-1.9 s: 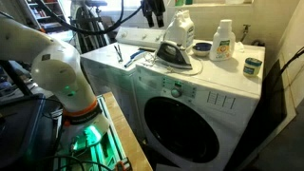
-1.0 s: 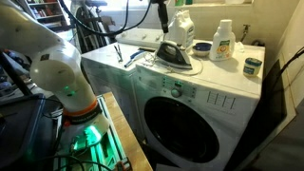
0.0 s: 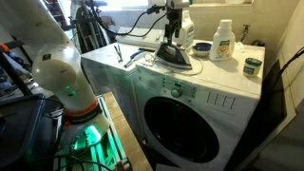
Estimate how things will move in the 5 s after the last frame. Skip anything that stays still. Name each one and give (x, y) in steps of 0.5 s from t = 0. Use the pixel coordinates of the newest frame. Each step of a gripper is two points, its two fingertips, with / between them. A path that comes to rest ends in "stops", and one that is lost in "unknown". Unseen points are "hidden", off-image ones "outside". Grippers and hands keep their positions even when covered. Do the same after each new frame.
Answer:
black and white clothes iron: (173, 56) (173, 56) (173, 56) (174, 56) (175, 56) (181, 59) (186, 61) (189, 60) (194, 58) (201, 56) (207, 54)
gripper: (170, 45)/(176, 39) (171, 49)/(178, 43) (170, 52)/(177, 47) (173, 51)/(176, 48) (174, 51)/(177, 48) (182, 52)/(185, 50) (188, 54)/(191, 52) (191, 53)/(193, 52) (195, 51)/(197, 50) (201, 49)/(202, 47) (206, 46)/(206, 45)

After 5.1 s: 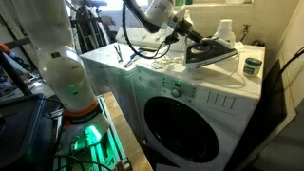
black and white clothes iron: (208, 53) (207, 53) (208, 49) (209, 47) (208, 46) (205, 44) (202, 43) (201, 43) (200, 42) stops
gripper: (207, 45)/(207, 44) (206, 46)/(207, 46) (206, 41)/(206, 41) (205, 38)/(205, 39) (204, 38)/(204, 38) (197, 37)/(198, 37) (196, 38)/(197, 38) (194, 38)/(196, 38) (193, 37)/(194, 37) stops

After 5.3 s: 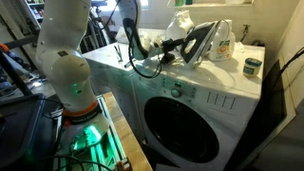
black and white clothes iron: (198, 42) (197, 42) (197, 41) (196, 40) (196, 41) (196, 41) (194, 40) (191, 40) (186, 38) (178, 34) (177, 33)
gripper: (191, 38)/(193, 37) (191, 37)/(192, 37) (191, 37)/(192, 37) (190, 36)/(191, 35) (190, 35)/(191, 34) (189, 36)/(191, 35) (188, 36)/(190, 36) (186, 35)/(188, 35) (180, 33)/(182, 34) (171, 30)/(173, 30) (170, 29)/(172, 30)

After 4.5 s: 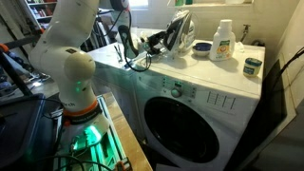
gripper: (170, 30)/(172, 30) (170, 29)/(172, 30) (167, 29)/(170, 29) (167, 30)/(169, 30) (167, 30)/(169, 30) (167, 32)/(170, 32) (166, 33)/(170, 33) (166, 32)/(169, 32) (166, 30)/(169, 30) (165, 29)/(169, 30) (164, 28)/(168, 29)

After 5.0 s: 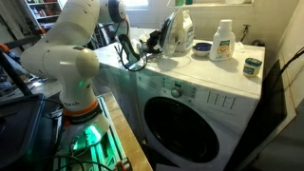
black and white clothes iron: (171, 32) (170, 30) (168, 31) (166, 32) (164, 36) (164, 37) (162, 38) stops
gripper: (164, 28)/(168, 29) (162, 26)/(166, 27) (161, 26)/(165, 27) (159, 28)/(162, 28) (158, 33)/(161, 34) (157, 33)/(161, 34) (155, 34)/(161, 35) (155, 36)/(162, 37) (157, 38)/(163, 38) (159, 37)/(164, 36) (160, 38)/(165, 37)

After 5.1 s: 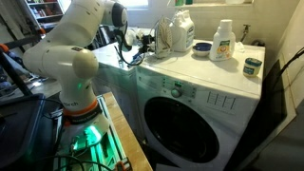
gripper: (160, 38)/(165, 37) (160, 38)/(165, 37) (159, 38)/(165, 37) (158, 41)/(163, 40) (158, 42)/(163, 40) (157, 43)/(162, 41) (155, 46)/(161, 46) (155, 45)/(160, 44) (154, 45)/(159, 44) stops

